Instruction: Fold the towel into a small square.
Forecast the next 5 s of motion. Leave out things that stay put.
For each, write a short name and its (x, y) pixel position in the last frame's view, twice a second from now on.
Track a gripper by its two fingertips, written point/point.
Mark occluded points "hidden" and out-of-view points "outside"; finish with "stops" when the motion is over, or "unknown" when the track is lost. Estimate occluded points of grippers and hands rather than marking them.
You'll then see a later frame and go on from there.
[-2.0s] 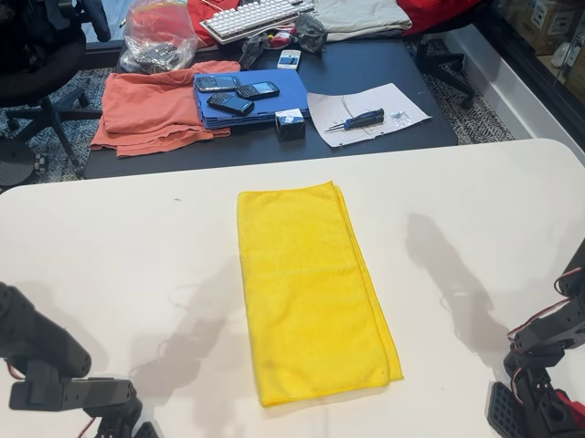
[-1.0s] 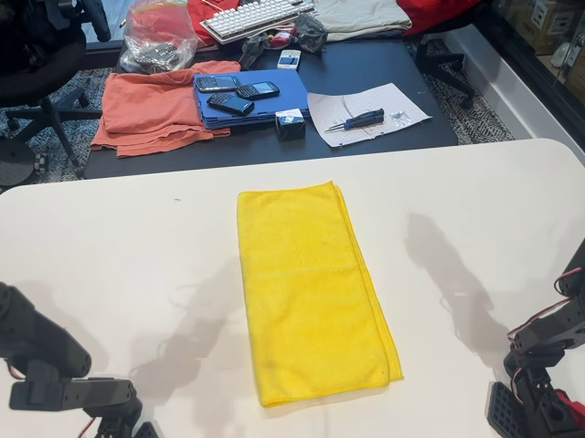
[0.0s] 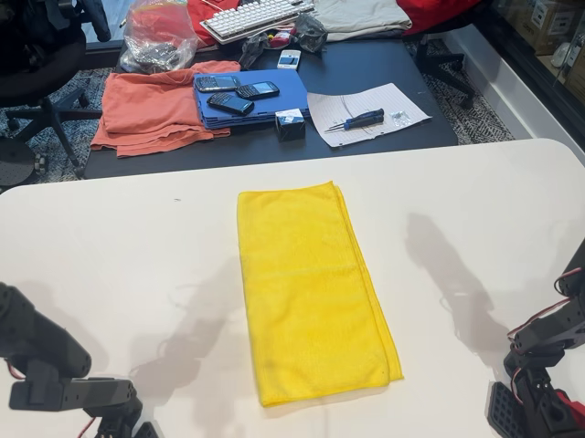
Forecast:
left gripper: outside outside outside outside outside outside outside outside outside (248, 203)/(218, 228) (265, 339)/(229, 344)
right gripper: outside outside outside outside outside outside outside outside outside (500, 116)/(498, 131) (479, 171)/(482, 183)

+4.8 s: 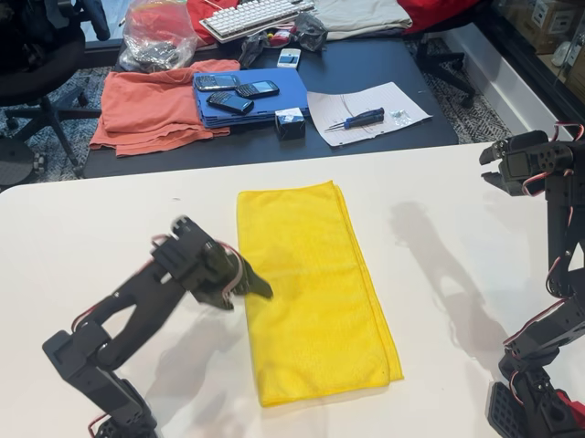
yellow towel: (309, 297) (309, 297) (309, 297) (309, 297) (309, 297) (306, 304) (305, 323) (305, 324) (299, 301) (292, 277) (289, 273)
left gripper: (271, 297)/(231, 308) (256, 402)/(225, 398) (274, 396)/(249, 392) (277, 396)/(252, 393) (279, 395)/(255, 393) (266, 403)/(254, 402) (274, 420)/(269, 421) (283, 381)/(278, 382) (262, 302)/(257, 305) (234, 241)/(230, 243) (237, 232)/(224, 241)
right gripper: (481, 162)/(482, 175) (476, 184)/(483, 195) (475, 186)/(481, 197) (465, 189)/(471, 200) (454, 193)/(461, 203) (458, 192)/(465, 202) (471, 189)/(478, 199) stops

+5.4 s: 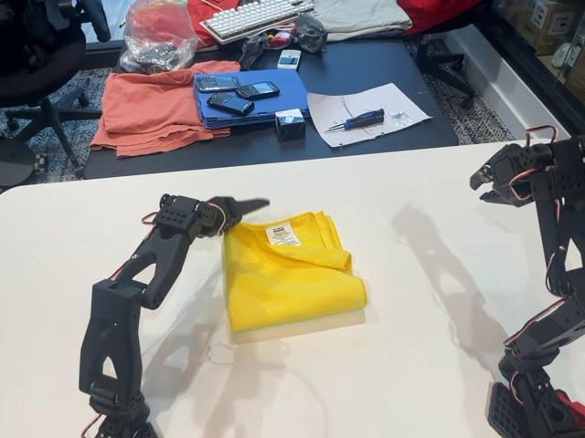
left gripper: (269, 202)/(226, 235) (250, 180)/(199, 226) (212, 154)/(173, 211) (174, 129)/(146, 196) (152, 135)/(126, 212) (148, 148)/(116, 225) (146, 169)/(112, 225) (140, 187)/(127, 207) (132, 186)/(129, 190) (125, 180)/(122, 184) (121, 178)/(118, 183)
right gripper: (473, 188)/(480, 198) (467, 190)/(474, 199) (411, 203)/(423, 216) (355, 216)/(371, 233) (326, 223)/(344, 241) (328, 222)/(346, 241) (327, 224)/(344, 242) (329, 233)/(346, 252) (325, 237)/(340, 255) (317, 231)/(324, 241) (316, 242)/(320, 247)

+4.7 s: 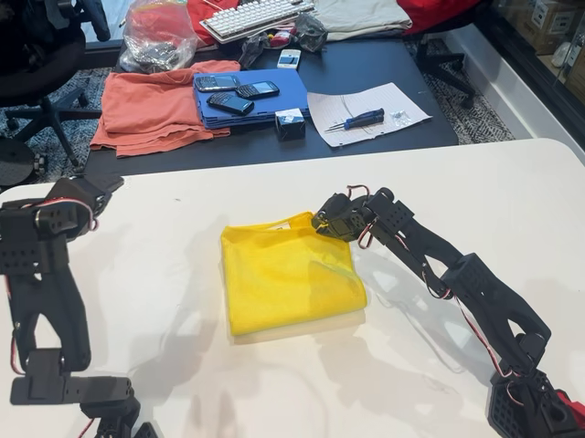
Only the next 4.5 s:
left gripper: (123, 179)/(121, 183) (119, 178)/(117, 183) (118, 178)/(115, 183) (118, 179)/(115, 183) (116, 177)/(114, 181) (120, 178)/(117, 182) (121, 177)/(119, 181) (132, 177)/(130, 182) (191, 182)/(189, 186) (239, 185)/(236, 190)
right gripper: (314, 226)/(317, 232) (318, 252)/(322, 257) (322, 270)/(327, 274) (337, 284)/(342, 287) (348, 309)/(353, 310) (348, 316)/(352, 316) (333, 285)/(337, 288) (330, 223)/(333, 228) (341, 209)/(343, 214) (349, 198)/(351, 203)

